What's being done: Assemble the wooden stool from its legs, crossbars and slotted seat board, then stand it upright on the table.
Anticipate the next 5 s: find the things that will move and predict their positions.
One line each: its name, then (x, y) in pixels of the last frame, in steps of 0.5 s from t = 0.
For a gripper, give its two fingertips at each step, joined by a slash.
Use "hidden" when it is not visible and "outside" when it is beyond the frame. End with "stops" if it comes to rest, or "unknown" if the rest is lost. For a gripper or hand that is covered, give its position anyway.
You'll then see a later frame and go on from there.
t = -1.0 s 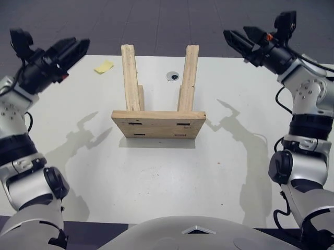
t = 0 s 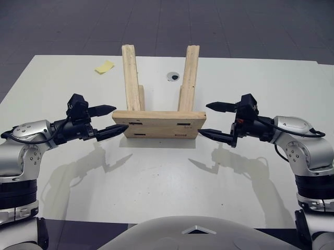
wooden stool: (159, 100) (160, 100) (161, 99) (161, 102) (162, 80) (165, 75) (169, 80) (166, 80) (164, 80) stops
left gripper: (129, 126)/(116, 108) (127, 122)/(116, 111) (126, 121)/(117, 113) (119, 105)/(112, 99) (120, 54)/(115, 53) (133, 28)/(127, 30) (152, 20)/(146, 24) (115, 24)/(97, 32) (77, 29)/(48, 40) (49, 38)/(14, 53) (46, 49)/(13, 66)
right gripper: (198, 131)/(206, 106) (195, 126)/(199, 110) (195, 122)/(201, 112) (204, 106)/(210, 99) (210, 56)/(213, 58) (215, 36)/(216, 43) (218, 38)/(220, 45) (241, 29)/(262, 30) (265, 20)/(305, 16) (286, 18)/(332, 20) (296, 24)/(333, 37)

